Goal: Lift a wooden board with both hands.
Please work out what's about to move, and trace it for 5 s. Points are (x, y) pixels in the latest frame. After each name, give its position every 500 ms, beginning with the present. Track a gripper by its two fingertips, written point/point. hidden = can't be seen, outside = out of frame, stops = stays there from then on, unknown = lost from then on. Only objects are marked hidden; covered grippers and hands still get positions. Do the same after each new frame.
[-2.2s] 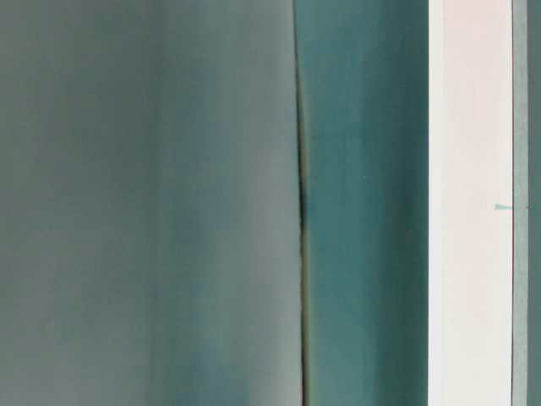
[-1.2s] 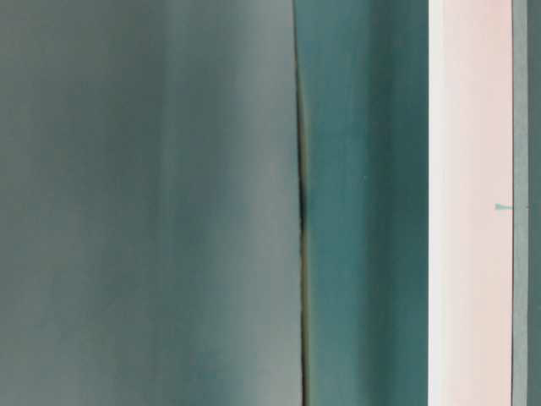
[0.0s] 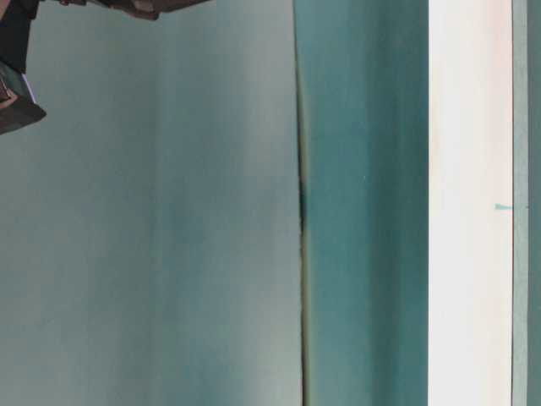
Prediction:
white wooden board: (471, 205) (471, 205) (471, 205) (471, 205) (471, 205) (471, 205) (471, 205) (453, 205) (381, 205) (267, 204) (172, 201)
right gripper: outside (310, 0)/(303, 0) (363, 4)/(357, 0) (418, 8)/(413, 0) (449, 10)/(444, 0) (467, 10)/(463, 0) (478, 0)/(475, 0) (460, 0)/(457, 0) (431, 0)/(429, 0) outside outside
left gripper: outside outside outside outside (456, 404)/(451, 404) (469, 404)/(465, 404) outside outside outside outside outside

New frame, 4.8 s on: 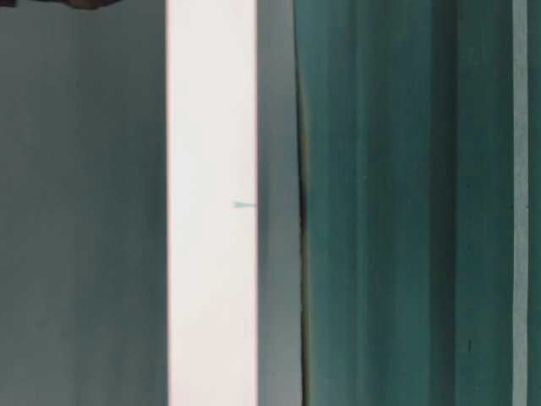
white wooden board: (212, 203) (102, 198) (4, 198) hidden hidden hidden (2, 198) (88, 200) (197, 203) (279, 203) (344, 203)
right gripper: outside outside outside outside outside outside outside outside outside (296, 0)/(294, 0) (353, 0)/(352, 0)

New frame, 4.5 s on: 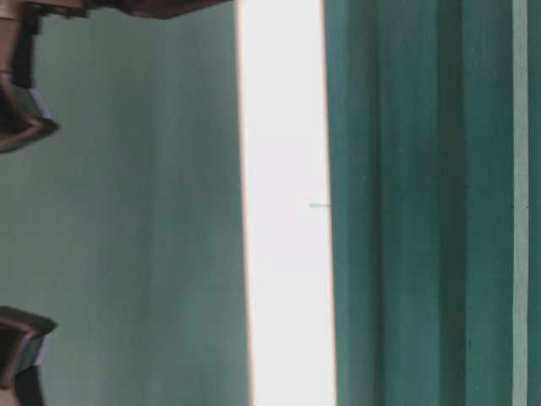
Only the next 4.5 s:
white wooden board: (287, 203) (350, 203) (402, 203) (425, 203) (449, 202) (466, 202) stops
right gripper: (296, 0)/(294, 0) (360, 0)/(358, 0) (412, 0)/(410, 0) (436, 0)/(435, 0) (461, 0)/(459, 0) (478, 0)/(476, 0) (477, 0)/(474, 0) (475, 3)/(471, 0) (458, 6)/(454, 0) (440, 8)/(435, 0)
left gripper: outside outside outside outside outside (470, 404)/(467, 404) (470, 404)/(467, 404) (468, 404)/(463, 404) (441, 404)/(435, 404) (414, 404)/(409, 404)

